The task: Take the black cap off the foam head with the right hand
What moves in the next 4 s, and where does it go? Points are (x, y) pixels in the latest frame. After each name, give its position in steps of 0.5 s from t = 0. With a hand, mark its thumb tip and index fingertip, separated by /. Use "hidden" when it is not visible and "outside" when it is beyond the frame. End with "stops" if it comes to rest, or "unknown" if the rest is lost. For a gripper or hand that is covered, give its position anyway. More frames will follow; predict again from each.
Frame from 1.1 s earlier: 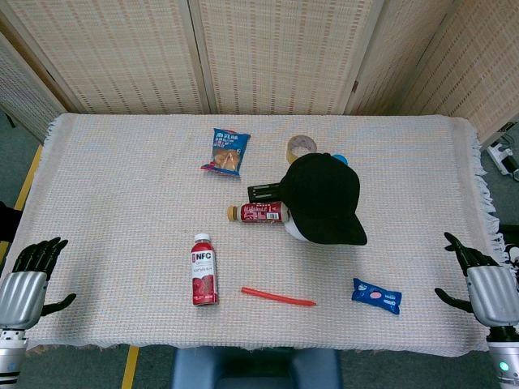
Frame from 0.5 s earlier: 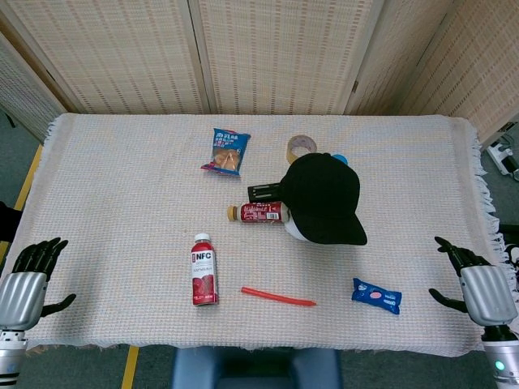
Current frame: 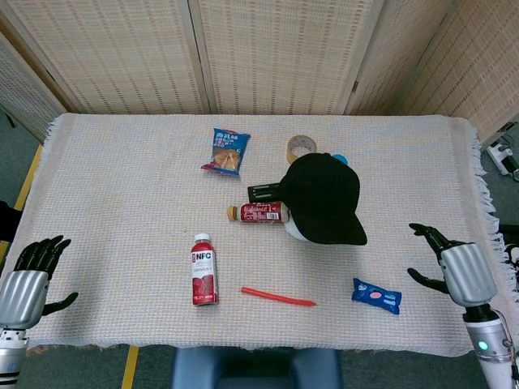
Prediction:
black baseball cap: (322, 199) (322, 199) (322, 197) (327, 183) (357, 156) (384, 159) (383, 194) (373, 204) (370, 209)
right robot hand: (408, 270)/(410, 225) (362, 254)/(363, 215) (344, 242)/(350, 210) (350, 228)/(354, 201) (374, 204)/(380, 177) (398, 202)/(403, 176) (396, 228)/(395, 204) (390, 241)/(387, 210) (403, 257)/(401, 206)

